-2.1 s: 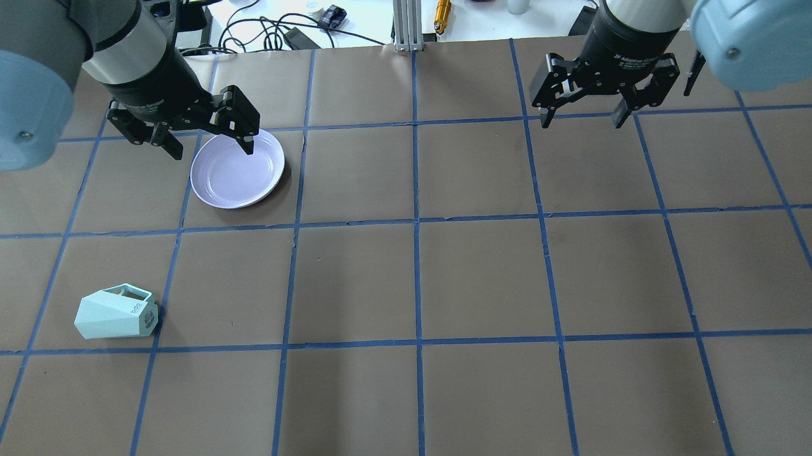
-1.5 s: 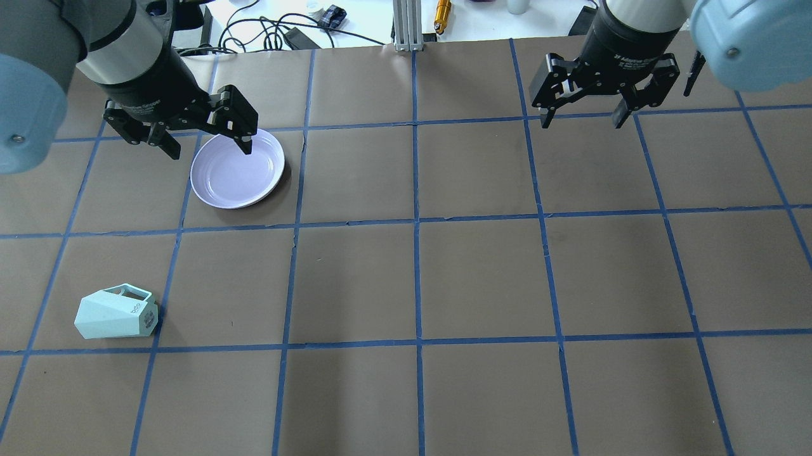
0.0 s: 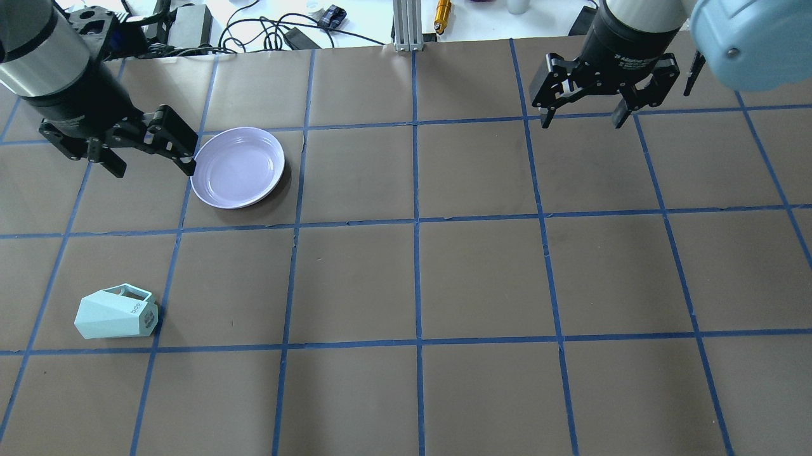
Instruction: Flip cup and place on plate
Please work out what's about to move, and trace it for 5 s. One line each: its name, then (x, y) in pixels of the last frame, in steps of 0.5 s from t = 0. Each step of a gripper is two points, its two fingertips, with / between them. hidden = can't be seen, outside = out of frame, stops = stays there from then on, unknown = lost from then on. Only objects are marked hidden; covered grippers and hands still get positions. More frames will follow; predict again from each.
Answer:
mint green faceted cup: (117, 313) (117, 313) (117, 313) (117, 313) (117, 313) (117, 313) (120, 313) (115, 311) (103, 278) (115, 227) (136, 176)
robot's left gripper: (126, 173)/(190, 172) (47, 203)/(103, 204) (10, 270)/(50, 266) (28, 291)/(55, 287) (57, 307)/(74, 303) (92, 314)/(98, 307) (112, 314)/(113, 310) (113, 311)/(113, 311) (104, 281)/(104, 281) (110, 229)/(111, 229) (150, 185)/(152, 185)

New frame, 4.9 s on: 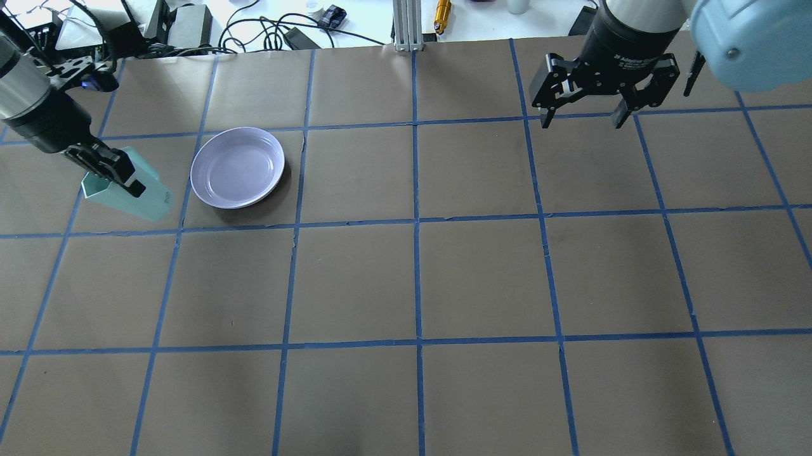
mint green faceted cup: (127, 186) (167, 157) (197, 152) (212, 152) (221, 155) (225, 159) stops
robot's left gripper: (139, 194)/(141, 194) (182, 166)/(183, 166) (213, 161)/(214, 162) (226, 163)/(228, 164) (234, 162)/(235, 162) (238, 166)/(242, 169) (214, 146)/(244, 165) (179, 136)/(223, 155) (176, 135)/(238, 145) (191, 140)/(257, 142) (191, 139)/(258, 141)

